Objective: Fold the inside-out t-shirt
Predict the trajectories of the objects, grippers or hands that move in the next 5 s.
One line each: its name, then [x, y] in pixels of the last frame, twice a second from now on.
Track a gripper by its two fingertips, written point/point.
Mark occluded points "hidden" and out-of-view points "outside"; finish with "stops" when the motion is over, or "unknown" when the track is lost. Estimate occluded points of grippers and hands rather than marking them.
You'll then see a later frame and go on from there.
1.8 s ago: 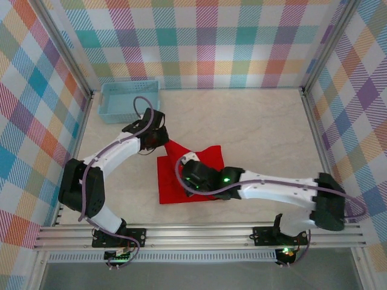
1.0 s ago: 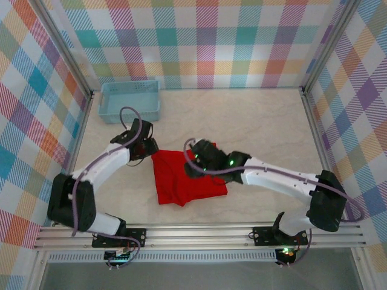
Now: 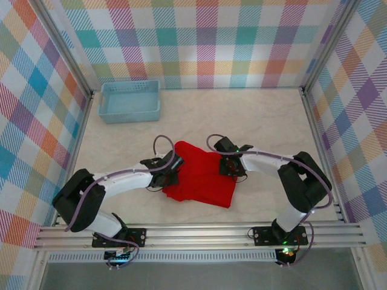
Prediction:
red t-shirt: [201, 175] [204, 170] [205, 170] [204, 171] [204, 172] [205, 172] [205, 172] [206, 173] [205, 171] [204, 136] [206, 150]
robot's left gripper: [168, 178]/[169, 178] [165, 156]/[168, 156] [156, 162]/[170, 160] [168, 168]/[175, 166] [167, 156]/[182, 153] [171, 169]/[183, 165] [174, 168]/[181, 165] [183, 163]/[184, 163] [180, 161]/[181, 160] [177, 127]/[177, 126] [182, 143]/[182, 142]
robot's right gripper: [224, 170]/[235, 171] [239, 183]/[249, 187] [228, 156]/[242, 159] [232, 178]/[243, 181] [228, 162]/[245, 166] [216, 155]/[232, 157] [216, 158]/[227, 158] [210, 161]/[215, 161] [220, 158]/[220, 158] [226, 126]/[227, 126] [226, 136]/[226, 136]

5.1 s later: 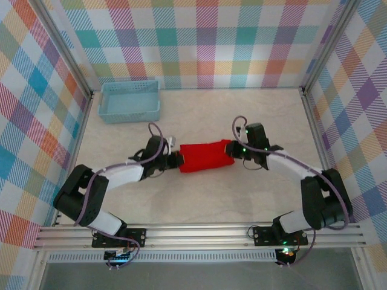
red t-shirt: [207, 156] [209, 164] [212, 162] [212, 161] [212, 161] [210, 162] [230, 145] [248, 131] [262, 124] [268, 120] [268, 120]
robot's left gripper: [183, 159]/[183, 159] [186, 162]/[187, 162] [187, 158]/[189, 159] [178, 152]/[190, 151] [180, 163]/[189, 162] [139, 158]/[161, 153] [124, 161]/[146, 155] [119, 163]/[142, 157] [115, 163]/[139, 157] [106, 150]/[129, 141] [107, 155]/[128, 148]
robot's right gripper: [226, 148]/[227, 148] [232, 159]/[233, 159] [233, 158]/[234, 158] [231, 146]/[242, 149] [237, 160]/[249, 163] [206, 168]/[224, 166] [237, 144]/[257, 146] [234, 140]/[254, 144] [260, 122]/[280, 125] [263, 134]/[284, 139] [259, 141]/[280, 144]

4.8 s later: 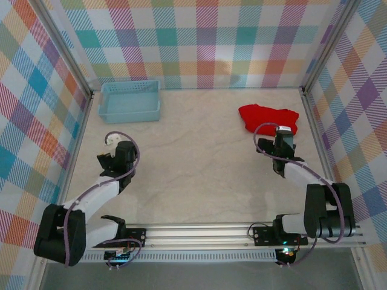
robot's left gripper: [104, 153]/[125, 145] [109, 150]/[130, 144] [121, 144]/[141, 141] stops
robot's right gripper: [263, 142]/[284, 146] [254, 140]/[273, 140] stops

